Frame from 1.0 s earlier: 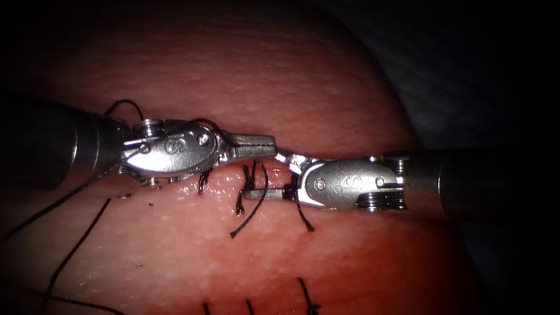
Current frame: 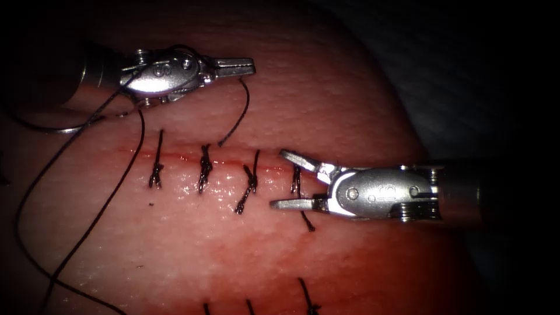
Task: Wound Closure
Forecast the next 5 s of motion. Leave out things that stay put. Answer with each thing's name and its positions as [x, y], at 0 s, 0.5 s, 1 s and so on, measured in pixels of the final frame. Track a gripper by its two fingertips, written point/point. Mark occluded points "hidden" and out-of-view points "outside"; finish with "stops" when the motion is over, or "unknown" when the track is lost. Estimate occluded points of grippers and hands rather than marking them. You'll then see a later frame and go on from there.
long black suture thread with needle: [98, 166] [105, 171] [98, 175] [83, 175] stops
left gripper: [253, 62]/[255, 71] [227, 55]/[242, 101] [155, 60]/[172, 123] [42, 61]/[66, 111] outside [114, 105]/[121, 145] [217, 172]/[220, 209] [283, 195]/[280, 240] [310, 200]/[299, 242] [321, 214]/[309, 249] [316, 228]/[313, 237]
right gripper: [281, 152]/[270, 205] [300, 155]/[290, 207] [299, 155]/[289, 207] [291, 154]/[280, 207] [293, 155]/[283, 208] [311, 153]/[301, 207] [341, 153]/[332, 207] [347, 153]/[338, 207] [348, 154]/[339, 208] [353, 154]/[344, 209] [354, 155]/[345, 210]

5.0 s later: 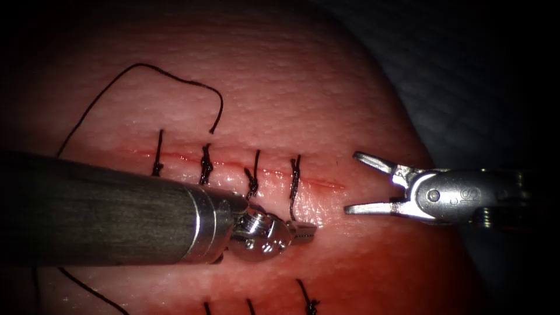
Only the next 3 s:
black knotted stitch with tail: [295, 194] [291, 191] [289, 182] [290, 179] [294, 180] stops
left gripper: [316, 228]/[313, 237] [309, 221]/[306, 230] [302, 203]/[298, 214] [308, 197]/[304, 208] [318, 198]/[315, 209] stops
right gripper: [354, 155]/[345, 210] [348, 153]/[339, 208] [338, 150]/[333, 200] [329, 148]/[324, 197] [321, 150]/[317, 199] stops

